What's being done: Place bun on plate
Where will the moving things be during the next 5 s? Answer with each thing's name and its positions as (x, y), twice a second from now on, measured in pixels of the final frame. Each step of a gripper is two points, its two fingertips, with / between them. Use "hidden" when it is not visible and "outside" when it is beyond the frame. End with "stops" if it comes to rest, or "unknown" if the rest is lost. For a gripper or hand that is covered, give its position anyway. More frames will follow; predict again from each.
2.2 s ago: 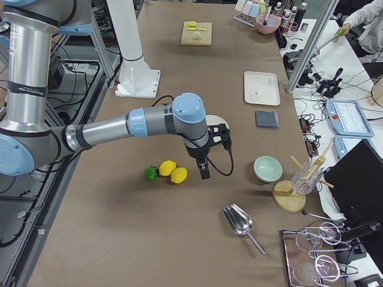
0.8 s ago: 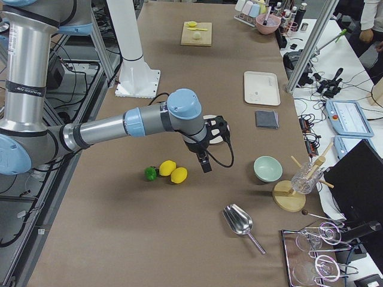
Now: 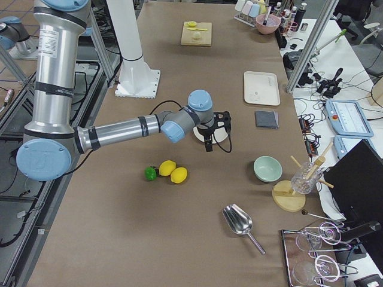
round cream plate: (211, 129) (211, 129) (211, 124) (210, 109) (208, 94) (203, 87) (198, 83) stops
robot's left gripper: outside outside outside outside outside outside outside (211, 16)/(210, 20) (204, 26)/(203, 31) (200, 30)/(199, 35) (200, 34)/(199, 36)
robot's right gripper: (209, 133)/(210, 149) (209, 131)/(208, 144) (206, 136)/(205, 146) (208, 132)/(208, 133) (205, 107)/(205, 108) (196, 88)/(196, 89) (198, 84)/(197, 91) (214, 90)/(212, 102) (226, 106)/(227, 121) (228, 123)/(232, 139) (224, 136)/(228, 154)

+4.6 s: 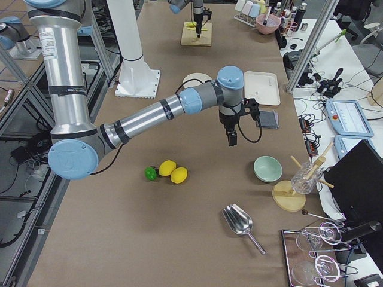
pale round bun: (197, 35) (197, 35) (201, 45) (204, 60) (204, 82) stops
robot's left gripper: (200, 31)/(199, 36) (200, 35)/(200, 36) (205, 46)/(205, 46) (205, 67)/(205, 67) (201, 74)/(201, 76) (203, 59)/(205, 63) (219, 25)/(218, 31) outside outside outside outside
robot's right gripper: (228, 126)/(232, 142) (222, 139)/(227, 157) (214, 154)/(217, 173) (207, 164)/(209, 184) (204, 167)/(206, 187) (200, 170)/(202, 191) (194, 176)/(195, 196) (189, 180)/(188, 201) stops

